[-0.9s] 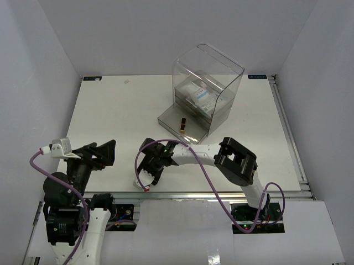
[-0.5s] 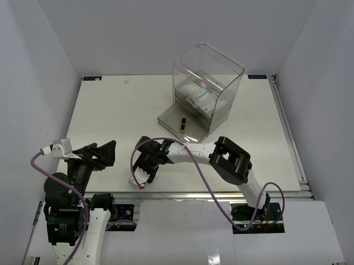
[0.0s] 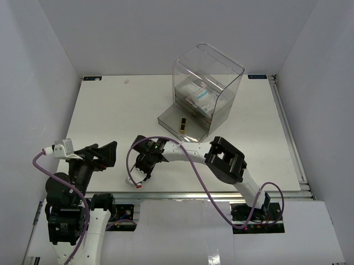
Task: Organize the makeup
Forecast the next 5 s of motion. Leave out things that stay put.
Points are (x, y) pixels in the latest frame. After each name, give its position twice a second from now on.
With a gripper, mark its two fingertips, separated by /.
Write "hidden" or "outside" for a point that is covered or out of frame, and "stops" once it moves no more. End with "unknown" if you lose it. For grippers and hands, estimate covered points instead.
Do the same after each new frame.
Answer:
black and gold lipstick: (183, 125) (183, 125) hidden hidden (183, 125) (184, 124) (189, 119) (195, 115) hidden hidden hidden
black and gold lipstick: hidden hidden hidden hidden (192, 133) (193, 132) (197, 126) (203, 122) hidden hidden hidden
clear plastic organizer drawer: (184, 126) (184, 126) (184, 126) (184, 126) (184, 126) (185, 125) (190, 120) (197, 115) (199, 113) stops
robot's left gripper: (97, 143)/(115, 140) (107, 144)/(122, 141) (125, 145)/(136, 141) (140, 151)/(147, 145) (164, 153)/(166, 151) (175, 138)/(177, 137) (179, 130)/(182, 129) (186, 120)/(188, 119) (188, 119)/(190, 117) (184, 121)/(188, 119) (156, 101)/(171, 107)
robot's right gripper: (143, 171)/(138, 168) (160, 156)/(157, 152) (186, 134)/(186, 130) (189, 134)/(189, 126) (200, 124)/(201, 124) (221, 125)/(221, 124) (223, 124)/(223, 124) (224, 125)/(224, 124) (227, 123)/(227, 123) (229, 123)/(230, 122) (240, 123)/(242, 121)

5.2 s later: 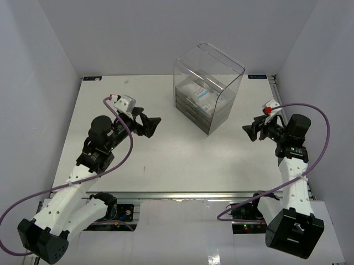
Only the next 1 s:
robot's left gripper: (144, 109)/(160, 118) (134, 122)/(151, 131) (133, 123)/(151, 131)
robot's right gripper: (243, 126)/(254, 119) (252, 124)/(269, 123) (256, 122)/(273, 124)

